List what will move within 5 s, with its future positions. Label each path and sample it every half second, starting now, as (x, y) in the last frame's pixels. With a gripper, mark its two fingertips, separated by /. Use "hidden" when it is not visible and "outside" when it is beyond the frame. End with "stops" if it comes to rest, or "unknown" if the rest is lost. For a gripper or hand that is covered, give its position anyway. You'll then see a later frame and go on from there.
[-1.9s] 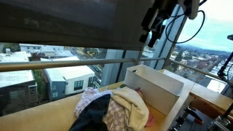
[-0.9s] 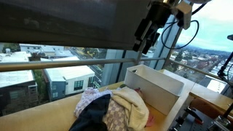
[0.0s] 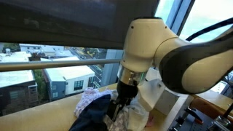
purple checkered garment: (104, 111) (102, 112) (95, 118) (87, 124) (89, 121) (98, 108) (114, 88) (140, 64) (155, 61) (159, 61) (158, 49)
fluffy cream towel: (133, 107) hidden hidden hidden hidden (121, 102) (133, 70) (159, 46) (174, 44) (174, 46) (174, 33)
dark navy garment: (92, 116) (90, 120) (81, 124) (73, 128) (69, 126) (70, 122) (74, 121) (75, 123) stops
gripper: (126, 105)/(113, 118) (120, 117)/outside outside outside outside (98, 102)/(98, 102) (124, 57)/(124, 57) (152, 37)/(152, 37) (170, 39)/(170, 39) (168, 46)/(168, 46) (166, 29)/(166, 29)

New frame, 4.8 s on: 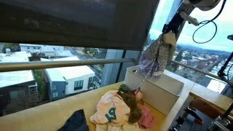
purple checkered garment: (155, 58) (163, 34) (164, 25) (154, 41) (152, 46) (161, 28) (162, 27) (164, 23) (161, 34) (157, 46) (154, 58)
fluffy cream towel: (170, 43) (181, 19) (186, 7) (177, 20) (175, 23) (186, 8) (187, 7) (189, 4) (185, 15) (180, 27) (174, 41)
gripper: (164, 39)/(164, 39) (173, 9)/(173, 9) outside (167, 18)/(167, 18) (164, 21)/(164, 21) outside outside outside (174, 3)/(174, 3) (169, 22)/(169, 22) (166, 34)/(166, 34)

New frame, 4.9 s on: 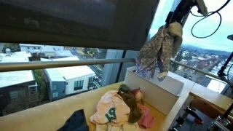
purple checkered garment: (154, 55) (153, 66) (152, 78) (151, 86) (151, 86) (151, 86) hidden hidden hidden hidden hidden
fluffy cream towel: (176, 36) (169, 55) (161, 75) (157, 88) (157, 88) (157, 88) hidden hidden hidden hidden hidden
gripper: (166, 32)/(166, 32) (167, 38)/(164, 36) (161, 40)/(154, 35) (143, 56)/(131, 53) (135, 76)/(120, 79) (135, 82)/(121, 85) (137, 88)/(123, 92) (141, 93)/(128, 97) (142, 98)/(129, 103) (138, 104)/(124, 108) (137, 106)/(123, 109)

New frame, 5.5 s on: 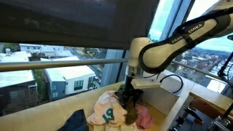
brown fabric item: (129, 108) (128, 107) (127, 98) (141, 87) (155, 75) (168, 66) (163, 78) (159, 87) stops
gripper: (133, 107)/(124, 109) (129, 107)/(126, 108) (128, 98)/(125, 99) (139, 66)/(137, 66) (164, 59)/(162, 59) (169, 66)/(166, 65) (169, 63)/(159, 61) (160, 63)/(149, 60) (146, 75)/(132, 74) (131, 87)/(115, 90) (128, 98)/(112, 102)

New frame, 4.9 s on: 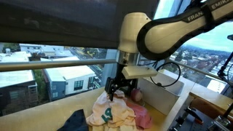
peach shirt with green number: (111, 110) (111, 111) (112, 114) (114, 112) (117, 106) (127, 90) (146, 62) (165, 34) (173, 23) (172, 28) (168, 42)
long cream cloth: (116, 127) (116, 127) (116, 127) (116, 126) (116, 122) (123, 111) (137, 90) (150, 70) (158, 60) (159, 60) (159, 66)
pink garment: (134, 115) (133, 115) (131, 116) (131, 116) (132, 114) (132, 111) (134, 106) (135, 101) (136, 99) stops
gripper: (128, 95)/(112, 99) (129, 108)/(114, 113) (130, 119)/(114, 125) (127, 119)/(118, 122) (125, 117)/(125, 117) (127, 94)/(127, 94) (141, 60)/(141, 60) (164, 38)/(164, 38) (185, 14)/(185, 14) (179, 22)/(179, 22) (170, 44)/(170, 44)

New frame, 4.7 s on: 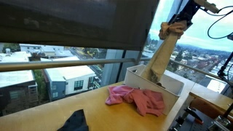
dark navy garment: (75, 124) (75, 124) (75, 124) (75, 124) (75, 124) (74, 125) (73, 126) (75, 126) (91, 120) (110, 112) (135, 93)
peach shirt with green number: (172, 29) (164, 53) (157, 76) (156, 79) (156, 79) hidden hidden hidden hidden (156, 79) hidden
long cream cloth: (160, 60) (159, 71) (157, 82) (157, 84) (157, 84) hidden hidden hidden hidden (157, 84) hidden
gripper: (174, 33)/(174, 33) (168, 50)/(168, 50) (167, 56)/(162, 54) (159, 57)/(148, 54) (140, 85)/(124, 87) outside outside outside outside (122, 104)/(119, 104) (149, 77)/(147, 75)

